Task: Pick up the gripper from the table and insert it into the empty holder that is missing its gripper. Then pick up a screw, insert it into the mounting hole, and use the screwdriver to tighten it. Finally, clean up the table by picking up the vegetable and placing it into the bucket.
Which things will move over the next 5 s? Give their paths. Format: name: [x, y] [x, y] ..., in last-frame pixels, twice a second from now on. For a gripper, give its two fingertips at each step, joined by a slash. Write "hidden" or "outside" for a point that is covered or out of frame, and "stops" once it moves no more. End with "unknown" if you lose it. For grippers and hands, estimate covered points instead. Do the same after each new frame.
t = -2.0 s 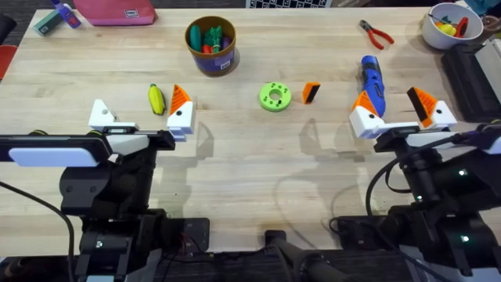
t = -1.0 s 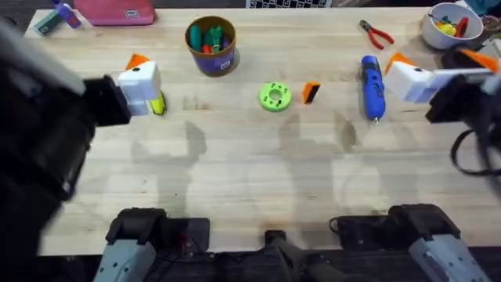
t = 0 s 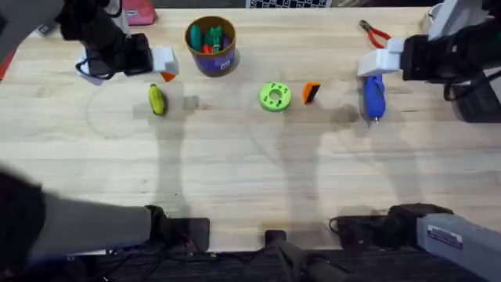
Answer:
left gripper: [94, 81]/[168, 82] [115, 100]/[174, 97] [141, 95]/[157, 99] [130, 84]/[147, 88] [117, 64]/[145, 69] [86, 78]/[155, 79] [51, 97]/[158, 91] [46, 107]/[160, 99] [98, 81]/[188, 81] [139, 89]/[216, 105] [170, 93]/[239, 128]

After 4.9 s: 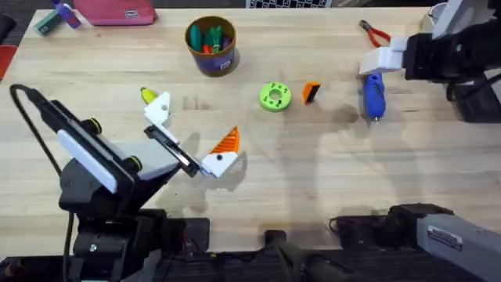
orange gripper finger with black pad: [311, 92] [311, 92] [311, 92] [311, 92] [311, 92] [311, 92] [311, 92] [311, 92] [311, 92] [313, 92] [320, 77]
left gripper: [168, 92]/[237, 125] [182, 97]/[246, 138] [192, 102]/[251, 147] stops
right gripper: [373, 70]/[444, 68] [373, 70]/[444, 68] [373, 70]/[444, 68] [373, 70]/[444, 68] [367, 71]/[437, 69] [341, 76]/[402, 72] [314, 80]/[367, 76] [301, 85]/[347, 81] [297, 91]/[336, 87] [308, 91]/[322, 91] [320, 76]/[328, 78]

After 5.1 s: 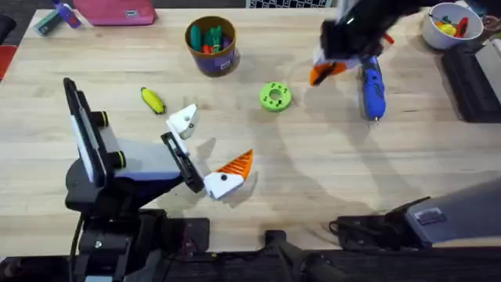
orange gripper finger with black pad: [322, 74] [296, 68] [269, 62] [252, 87] [232, 107] [221, 118] [216, 123] [211, 126] [207, 123] [199, 120] [197, 118]
right gripper: [323, 72]/[330, 74] [293, 67]/[301, 74] [263, 63]/[272, 74] [252, 84]/[260, 95] [239, 103]/[246, 110] [230, 112]/[236, 119] [224, 118]/[230, 124] [217, 121]/[224, 128] [212, 117]/[220, 125] [204, 113]/[213, 123] [200, 112]/[209, 122]

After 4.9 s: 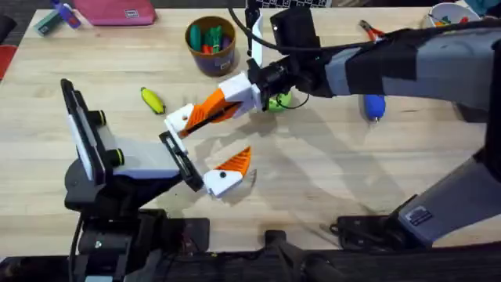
left gripper: [193, 103]/[250, 146] [190, 102]/[249, 143] [188, 102]/[248, 141] [188, 101]/[248, 140] [188, 101]/[247, 140] [188, 101]/[247, 140] [189, 102]/[248, 141] [216, 108]/[250, 145] [224, 110]/[250, 146] stops
right gripper: [200, 112]/[210, 122] [198, 110]/[207, 121] [196, 108]/[206, 120] [195, 107]/[205, 119] [195, 107]/[205, 118] [195, 107]/[205, 118] [196, 108]/[206, 119] [193, 106]/[211, 118] [189, 103]/[214, 119] [247, 76]/[273, 92] [254, 86]/[282, 94]

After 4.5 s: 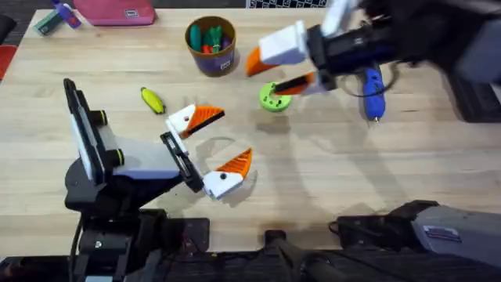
right gripper: [247, 76]/[273, 92] [254, 86]/[282, 94] [261, 95]/[291, 95] [265, 102]/[294, 97] [266, 103]/[290, 98] [269, 105]/[287, 100] [272, 105]/[283, 102] [272, 103]/[275, 102] [252, 94]/[256, 94] [232, 86]/[236, 86] [217, 86]/[220, 86]

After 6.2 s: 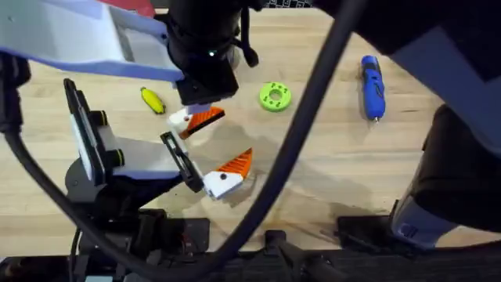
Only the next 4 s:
right gripper: [193, 113]/[196, 113] [188, 118]/[191, 118] [186, 121]/[190, 121] [187, 121]/[190, 121] [186, 121]/[190, 121] [186, 121]/[189, 121] [185, 122]/[189, 122] [184, 122]/[187, 122] [182, 123]/[185, 123]

